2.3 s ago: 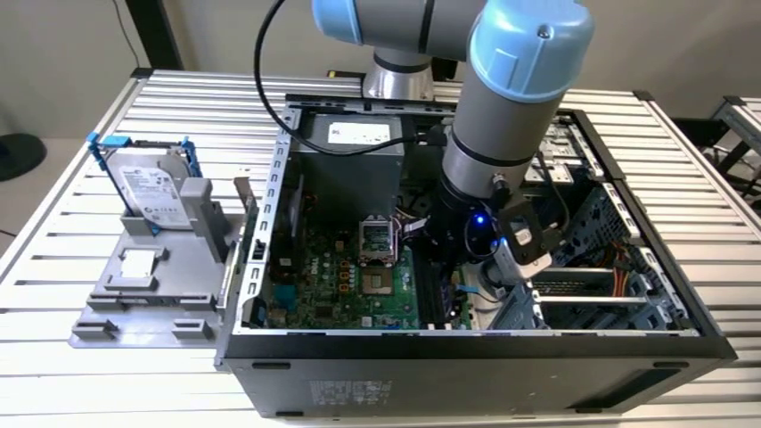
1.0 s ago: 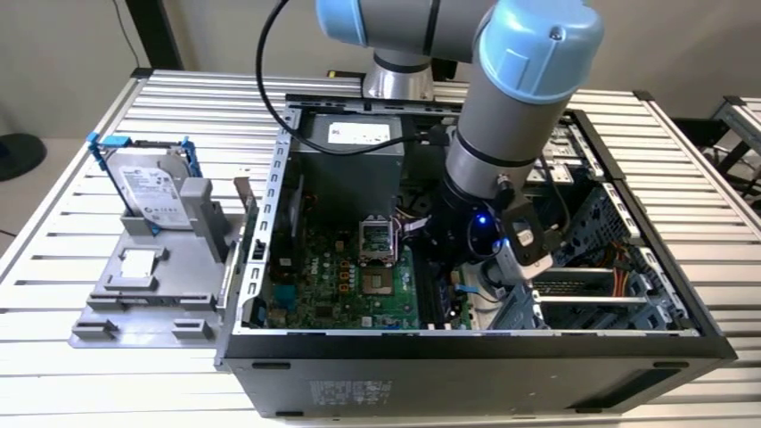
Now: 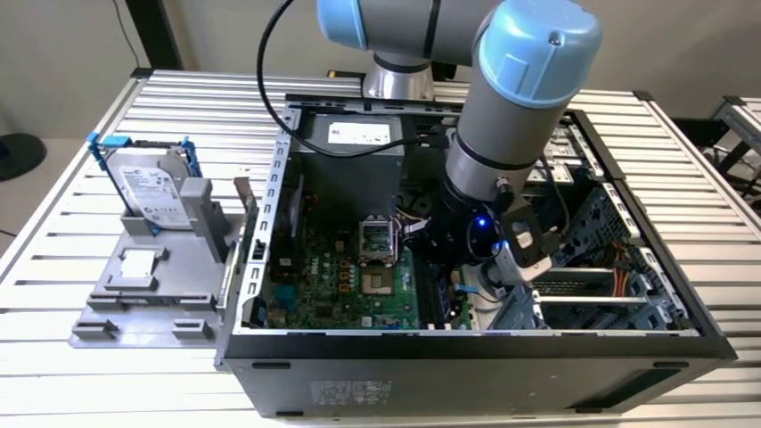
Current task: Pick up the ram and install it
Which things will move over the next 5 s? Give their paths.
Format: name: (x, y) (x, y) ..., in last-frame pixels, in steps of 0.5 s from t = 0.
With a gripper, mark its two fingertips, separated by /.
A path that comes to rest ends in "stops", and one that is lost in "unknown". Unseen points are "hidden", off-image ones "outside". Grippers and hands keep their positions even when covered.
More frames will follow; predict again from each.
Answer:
gripper: (440, 275)/(440, 275) (474, 271)/(410, 268) (479, 262)/(412, 258) (482, 255)/(414, 251) (446, 259)/(446, 259) stops

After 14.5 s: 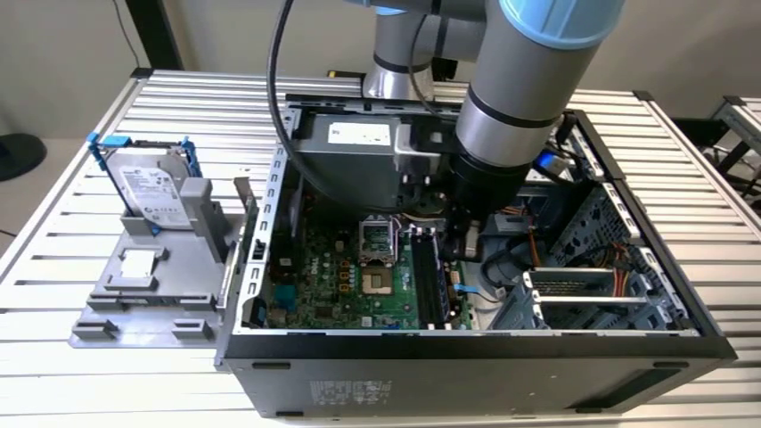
gripper: (446, 257)/(446, 257) (446, 255)/(446, 255) (446, 254)/(446, 254) (446, 255)/(446, 255) (445, 258)/(445, 258) (444, 262)/(444, 262) (442, 265)/(442, 265) stops

